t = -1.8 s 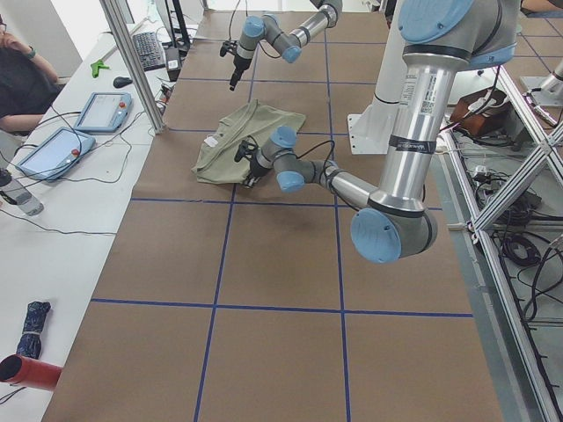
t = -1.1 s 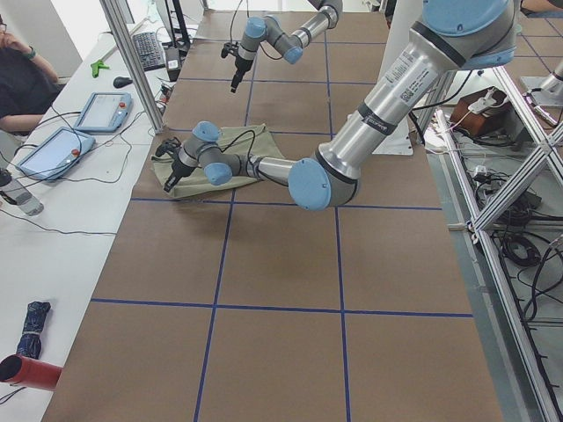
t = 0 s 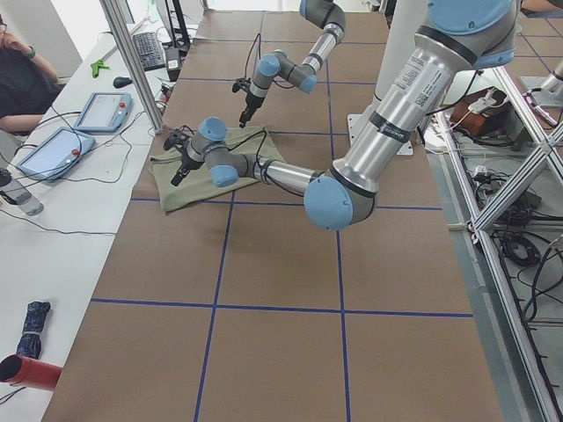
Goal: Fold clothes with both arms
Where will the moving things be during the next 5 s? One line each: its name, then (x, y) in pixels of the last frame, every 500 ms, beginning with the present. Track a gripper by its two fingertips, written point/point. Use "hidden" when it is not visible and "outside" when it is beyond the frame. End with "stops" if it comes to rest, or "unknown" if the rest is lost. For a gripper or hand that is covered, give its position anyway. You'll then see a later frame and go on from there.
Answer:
olive green shirt: (216, 167) (216, 167) (217, 167) (219, 164) (230, 157) (252, 142) (264, 135) stops
robot's right gripper: (242, 128)/(248, 121) (245, 131)/(251, 124) (248, 130)/(250, 127) (249, 128)/(249, 128) (273, 113)/(273, 113) (300, 106)/(300, 106) (309, 109)/(310, 109) (308, 113)/(309, 107) (283, 121)/(285, 109) (270, 126)/(271, 112) (269, 126)/(269, 113)

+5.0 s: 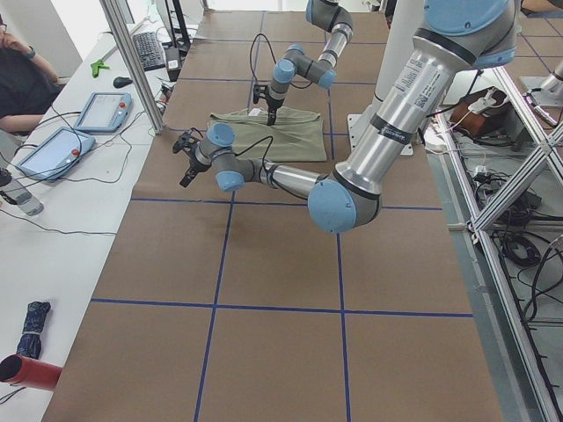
robot's right gripper: (269, 126)/(269, 113) (269, 126)/(269, 114) (269, 125)/(269, 115) (269, 123)/(268, 115) (268, 118)/(268, 117) (271, 109)/(271, 108) (272, 109)/(271, 99) (278, 113)/(277, 99) (293, 122)/(294, 108) (301, 116)/(301, 100) (306, 112)/(306, 96)

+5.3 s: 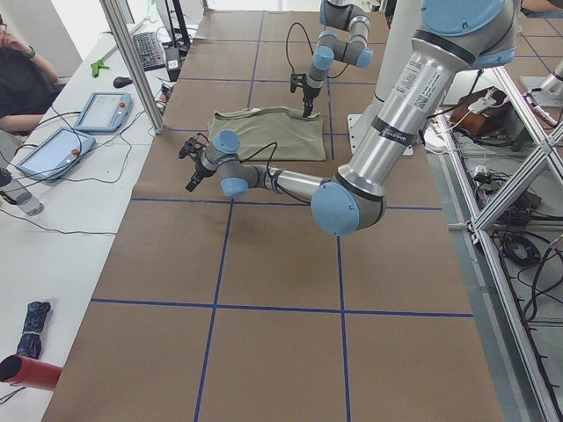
robot's right gripper: (305, 116)/(305, 101) (303, 122)/(303, 111) (302, 115)/(302, 114) (302, 108)/(302, 108) (301, 108)/(302, 103) (289, 109)/(289, 96) (262, 113)/(262, 99) (253, 116)/(252, 102) (254, 117)/(253, 103) (254, 115)/(253, 101) (250, 105)/(249, 91)

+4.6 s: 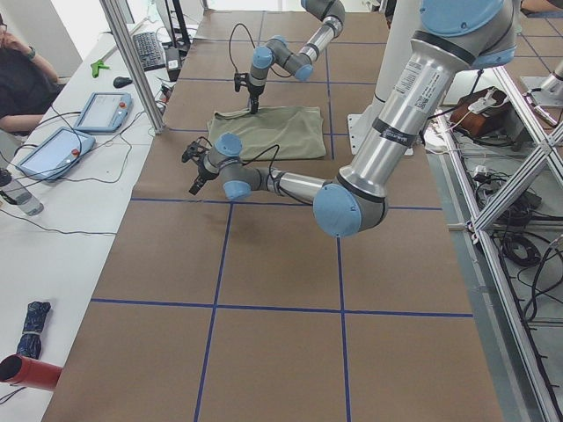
robot's left gripper: (192, 191)/(204, 175) (192, 191)/(204, 175) (197, 186)/(207, 169) (239, 167)/(245, 147) (293, 155)/(293, 133) (316, 157)/(311, 139) (321, 158)/(315, 141) (323, 157)/(317, 141) (320, 151)/(318, 145) (319, 147)/(319, 146) (319, 146)/(318, 146)
robot's right gripper: (253, 115)/(253, 101) (249, 104)/(248, 90) (248, 98)/(248, 85) (263, 99)/(265, 90) (291, 93)/(296, 90) (302, 91)/(308, 92) (304, 91)/(310, 92) (305, 92)/(310, 93) (305, 93)/(311, 94) (306, 100)/(313, 99) (306, 112)/(314, 109)

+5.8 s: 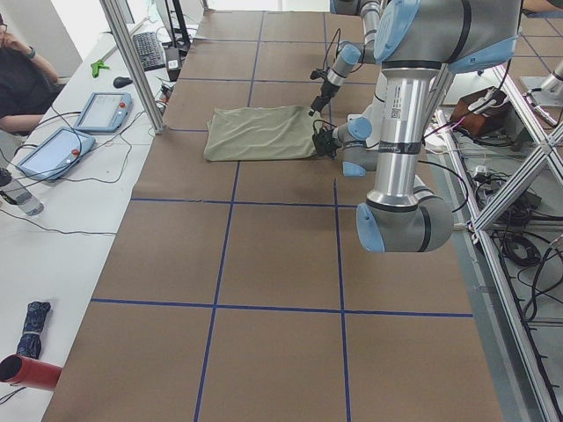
olive green shirt: (266, 134) (266, 134) (266, 134) (266, 134) (269, 132) (275, 129) (279, 130) (282, 133) (281, 135) stops
robot's left gripper: (318, 146)/(318, 146) (318, 146)/(318, 145) (318, 146)/(318, 145) (318, 146)/(318, 145) (318, 143)/(318, 142) (327, 118)/(326, 118) (330, 97)/(329, 96) (295, 115)/(294, 114) (268, 134)/(268, 133) (258, 143)/(258, 142) (255, 149)/(255, 148)
robot's right gripper: (310, 117)/(318, 113) (310, 117)/(317, 113) (310, 118)/(316, 115) (310, 118)/(313, 117) (310, 116)/(310, 116) (313, 95)/(314, 95) (319, 74)/(319, 74) (295, 88)/(295, 88) (272, 104)/(272, 104) (265, 108)/(266, 107) (264, 111)/(265, 111)

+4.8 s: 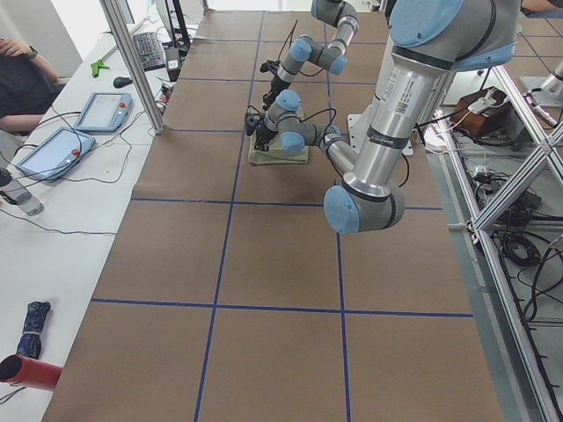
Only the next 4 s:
robot's left gripper: (255, 148)/(255, 147) (255, 150)/(255, 145) (256, 150)/(257, 132) stops
robot's right gripper: (264, 110)/(265, 109) (261, 113)/(264, 111) (262, 117)/(270, 110) (267, 126)/(274, 116) (252, 124)/(260, 113) (232, 112)/(240, 100) (236, 115)/(244, 104) (247, 123)/(254, 113) (251, 122)/(255, 117)

